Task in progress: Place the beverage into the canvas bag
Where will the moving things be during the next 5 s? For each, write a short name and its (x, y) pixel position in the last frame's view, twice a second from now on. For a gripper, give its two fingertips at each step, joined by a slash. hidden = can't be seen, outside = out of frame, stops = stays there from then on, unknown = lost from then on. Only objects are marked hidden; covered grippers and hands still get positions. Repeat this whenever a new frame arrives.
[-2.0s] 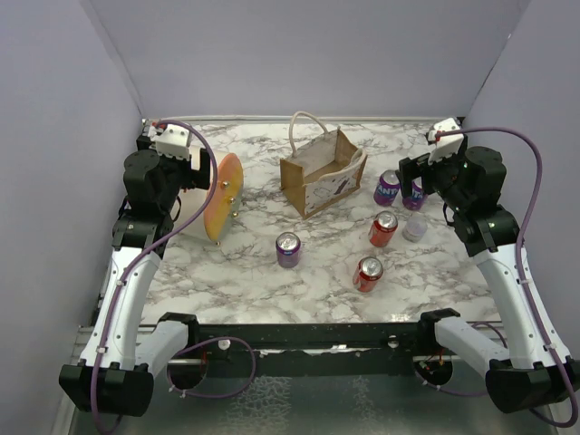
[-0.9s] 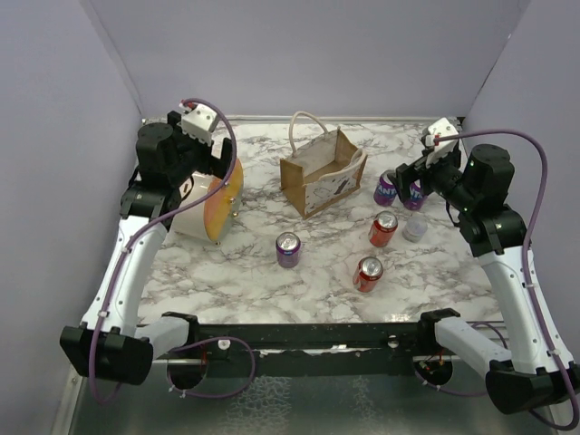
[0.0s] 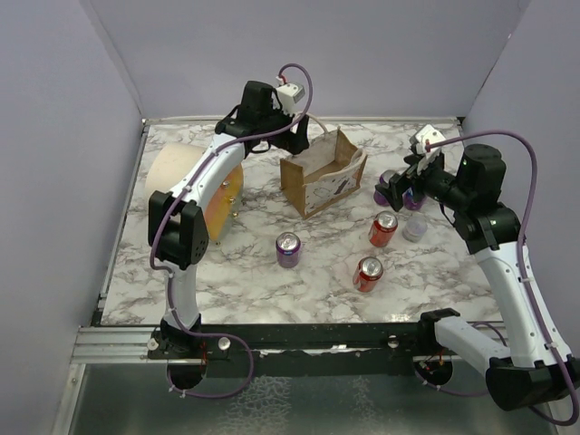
brown canvas bag: (323, 172) (323, 172) (328, 191) (324, 201) stops
red soda can: (382, 229) (382, 229) (382, 229) (382, 229) (382, 229) (383, 229) (383, 229) (391, 213) (392, 169) (366, 150) (326, 168)
robot's left gripper: (285, 133)/(306, 144) (301, 150)/(304, 151) (307, 181)/(312, 182) (304, 191)/(317, 199) (291, 176)/(310, 193) (283, 167)/(304, 187) (283, 166)/(303, 186) (277, 163)/(300, 183) (276, 156)/(301, 176) (281, 158)/(304, 172) (285, 169)/(290, 171)
robot's right gripper: (377, 184)/(404, 158) (374, 190)/(401, 165) (370, 194)/(394, 170) (376, 198)/(400, 173) (378, 229)/(401, 205) (374, 230)/(396, 210) (374, 228)/(390, 214) (383, 216)/(400, 202) (392, 165)/(413, 148) (352, 146)/(367, 127) (315, 170)/(325, 152)

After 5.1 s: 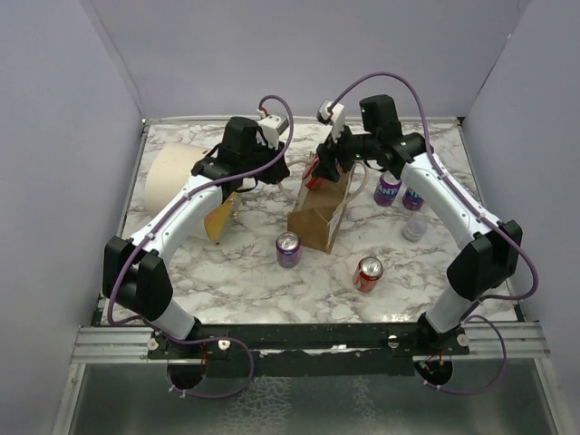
red soda can: (318, 172) (320, 181) stops
robot's left gripper: (286, 171)/(289, 172) (284, 178)/(286, 179) (286, 179)/(288, 180) (286, 184)/(288, 185) (288, 184)/(290, 185) stops
robot's right gripper: (313, 171)/(323, 154) (313, 182)/(324, 166) (312, 187)/(324, 172) (311, 186)/(324, 173) (310, 186)/(324, 173) (306, 181)/(325, 163) (307, 172)/(326, 151) (334, 206)/(345, 174) (362, 271)/(364, 238) (369, 288)/(370, 257) (366, 282)/(367, 259)

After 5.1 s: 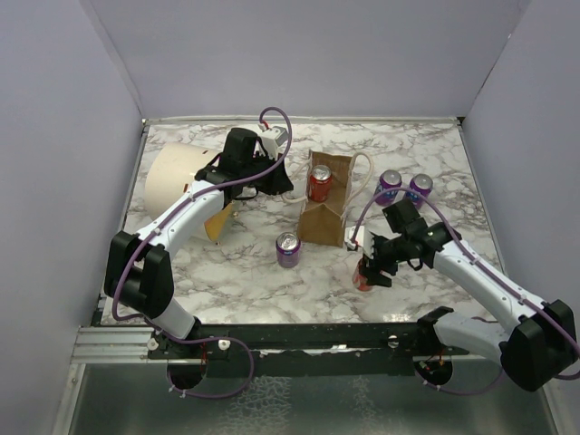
red soda can: (367, 274) (351, 234) (335, 190) (329, 177) (327, 187) (325, 193) (322, 196) (320, 198) stops
robot's right gripper: (366, 281)/(367, 259) (356, 257)/(358, 233) (334, 194)/(343, 169) (325, 179)/(337, 162) (324, 190)/(336, 174) (318, 198)/(331, 184) (313, 203)/(326, 190) (308, 205)/(322, 193) (308, 204)/(322, 192) (305, 206)/(322, 192) (305, 201)/(323, 185)

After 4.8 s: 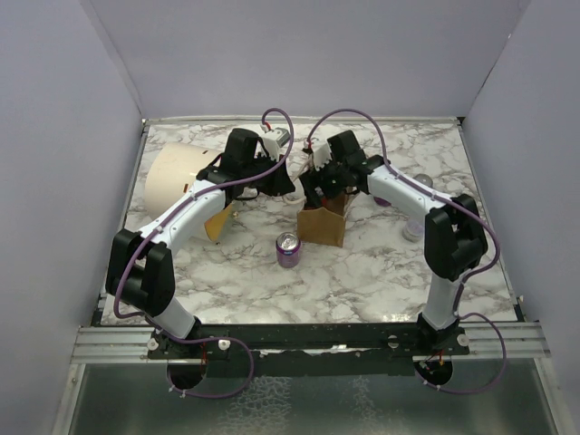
purple Fanta can: (387, 188) (387, 188) (387, 188) (387, 188) (387, 188) (387, 188) (387, 188) (388, 188) (391, 162) (382, 131) (349, 149)
robot's right gripper: (305, 204)/(322, 190) (307, 194)/(324, 177) (321, 167)/(341, 145) (371, 154)/(398, 135) (387, 165)/(416, 152) (379, 182)/(405, 171) (376, 188)/(400, 177) (380, 184)/(396, 177) (389, 154)/(408, 145) (388, 120)/(408, 108) (340, 141)/(354, 127)

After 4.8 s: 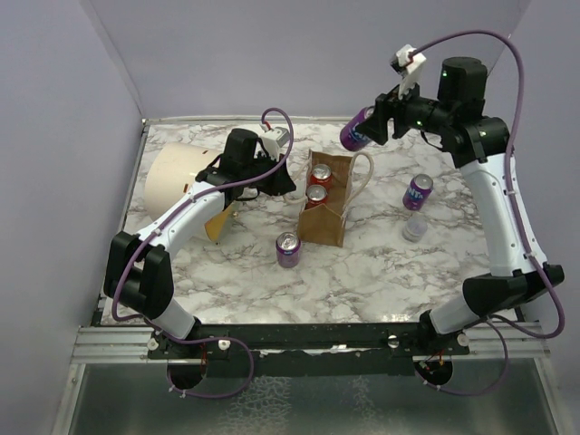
purple Fanta can: (360, 129) (333, 180) (343, 180) (344, 183) (341, 186) (339, 191) (338, 194) stops
robot's right gripper: (358, 125)/(375, 111) (327, 175)/(340, 161) (337, 178)/(352, 165) (337, 177)/(352, 164) (330, 182)/(343, 168) (330, 190)/(340, 174) (330, 195)/(338, 179) (328, 199)/(336, 183) (328, 199)/(336, 182) (328, 201)/(338, 181) (327, 198)/(338, 175)

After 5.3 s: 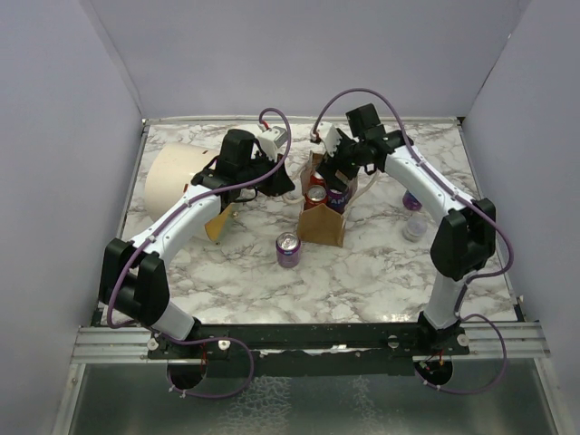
purple Fanta can: (417, 192) (417, 192) (417, 192) (417, 192) (417, 192) (417, 192) (411, 175) (397, 139) (359, 149) (348, 158) (349, 159)
robot's left gripper: (293, 185)/(294, 186) (293, 185)/(294, 186) (293, 186)/(294, 187) (294, 186)/(295, 187) (294, 186)/(296, 187) (294, 186)/(296, 187) (294, 186)/(296, 187) (294, 185)/(295, 186) (286, 172)/(298, 180) (303, 163)/(313, 186) (318, 191)/(321, 214)
robot's right gripper: (326, 187)/(338, 163) (335, 174)/(350, 148) (385, 168)/(411, 148) (422, 162)/(454, 153) (410, 180)/(439, 173) (409, 191)/(431, 185) (410, 191)/(428, 186) (404, 136)/(425, 123) (356, 154)/(368, 138) (347, 160)/(359, 147) (346, 166)/(357, 154)

